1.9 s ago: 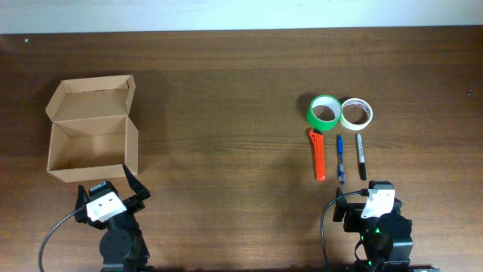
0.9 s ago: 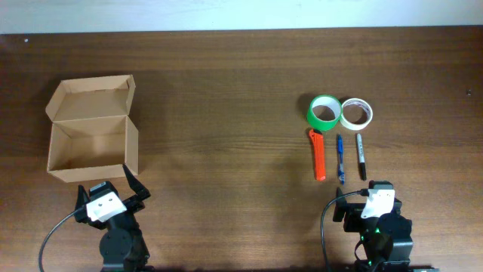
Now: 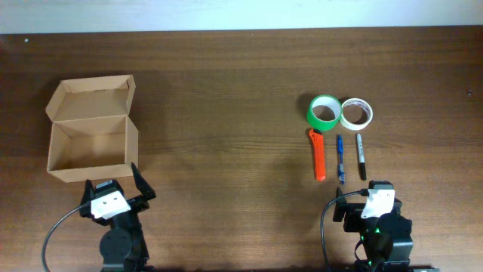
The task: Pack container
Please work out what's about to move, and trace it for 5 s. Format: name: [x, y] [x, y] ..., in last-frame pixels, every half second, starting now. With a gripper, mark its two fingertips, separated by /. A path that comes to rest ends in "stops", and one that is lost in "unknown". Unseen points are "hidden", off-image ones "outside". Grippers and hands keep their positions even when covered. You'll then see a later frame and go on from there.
open cardboard box: [93, 128] [93, 128] [93, 128] [93, 128] [93, 128] [93, 128] [93, 128] [94, 130] [113, 119] [177, 66] [243, 96]
robot's left gripper: [91, 181]/[131, 165] [95, 178]/[136, 163] [44, 105]/[88, 87] [62, 80]/[96, 65] [94, 127]/[123, 121] [124, 138]/[149, 135] [122, 136]/[147, 133] [136, 139]/[136, 139] [143, 127]/[143, 127] [227, 88]/[227, 88] [296, 129]/[296, 129]
robot's right gripper: [339, 189]/[377, 189] [345, 173]/[386, 174] [403, 104]/[450, 114] [434, 79]/[478, 95] [424, 87]/[463, 108] [423, 88]/[461, 110] [420, 90]/[457, 112] [416, 93]/[451, 115] [415, 95]/[451, 117] stops

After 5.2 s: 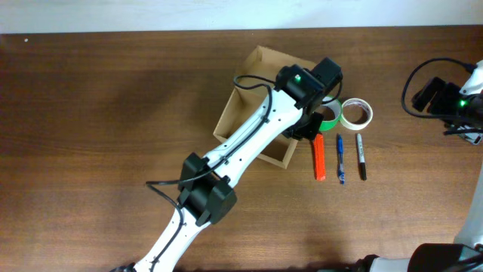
open cardboard box: [266, 107] [262, 93] [258, 93] [256, 100] stops
green tape roll: [324, 113] [324, 113] [324, 113] [324, 113] [324, 113] [324, 113] [324, 113] [323, 113] [322, 115] [314, 60] [282, 65]
orange utility knife: [318, 155] [318, 155] [318, 155] [318, 155] [318, 155] [318, 155] [318, 155] [317, 156] [315, 163] stops
robot's left gripper: [297, 133]/[298, 133] [292, 113]/[292, 113] [286, 116]/[294, 119] [266, 95]/[299, 107] [201, 51]/[239, 55] [57, 51]/[102, 38] [37, 59]/[81, 43] stops
robot's right gripper: [414, 99]/[450, 121] [413, 100]/[449, 123] [413, 100]/[449, 123] [416, 104]/[453, 127] [405, 91]/[439, 108] [345, 75]/[376, 81] [340, 99]/[359, 104] [333, 113]/[350, 119] [336, 122]/[336, 122] [349, 52]/[349, 52] [264, 79]/[265, 79]

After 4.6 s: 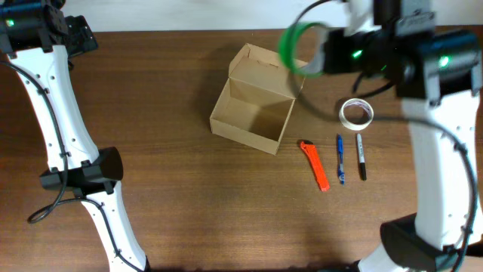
green tape roll: [303, 49] [274, 70] [246, 92] [241, 100] [240, 105] [241, 109] [241, 113] stops
robot's right gripper: [322, 50]/[322, 50] [262, 91]/[263, 91] [257, 88]/[257, 88] [255, 96]/[255, 96] [253, 100]/[253, 100] [253, 103]/[253, 103] [248, 113]/[262, 106] [310, 50]/[334, 42] [378, 103]/[399, 111] [359, 112]/[375, 123] [362, 121]/[370, 127]

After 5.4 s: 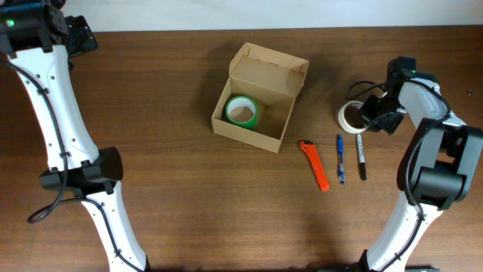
white tape roll: [355, 117] [300, 76] [255, 86] [247, 103] [244, 104] stops
robot's right gripper: [365, 127]/[365, 127] [326, 38]/[326, 38] [264, 94]/[265, 94] [260, 93]/[260, 93] [253, 91]/[253, 91] [252, 96]/[253, 96] [250, 106]/[262, 100] [351, 31]/[375, 26] [312, 156]/[334, 147] [306, 170]/[325, 160] [315, 165]/[317, 164]

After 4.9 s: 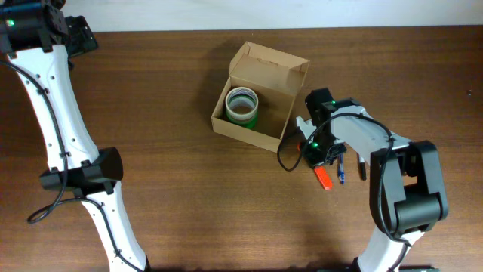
orange utility knife: [315, 165] [314, 133] [285, 120] [255, 108] [257, 114] [255, 120] [249, 127] hidden hidden hidden hidden
robot's right gripper: [316, 165]/[317, 164] [325, 102]/[327, 101] [261, 67]/[264, 66] [256, 106]/[257, 105] [261, 110]/[262, 108] [254, 119]/[255, 117] [247, 126]/[248, 124] [243, 135]/[248, 125] [274, 84]/[286, 70] [370, 119]/[390, 120] [343, 155]/[356, 158]

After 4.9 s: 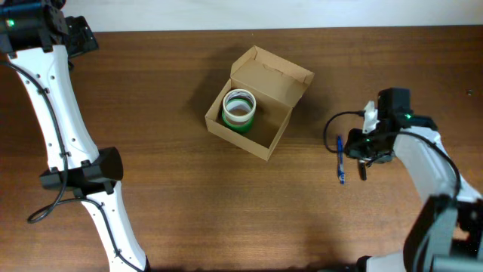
blue pen: [340, 159] [340, 159] [340, 153] [322, 108] [281, 63] [248, 104] hidden hidden hidden hidden hidden
robot's right gripper: [345, 152]/[360, 154] [335, 161]/[347, 163] [346, 163]/[347, 163] [329, 91]/[329, 91] [259, 78]/[259, 78] [245, 111]/[245, 111] [240, 126]/[240, 126] [241, 136]/[244, 130] [284, 82]/[298, 65] [373, 129]/[403, 124] [354, 156]/[378, 152]

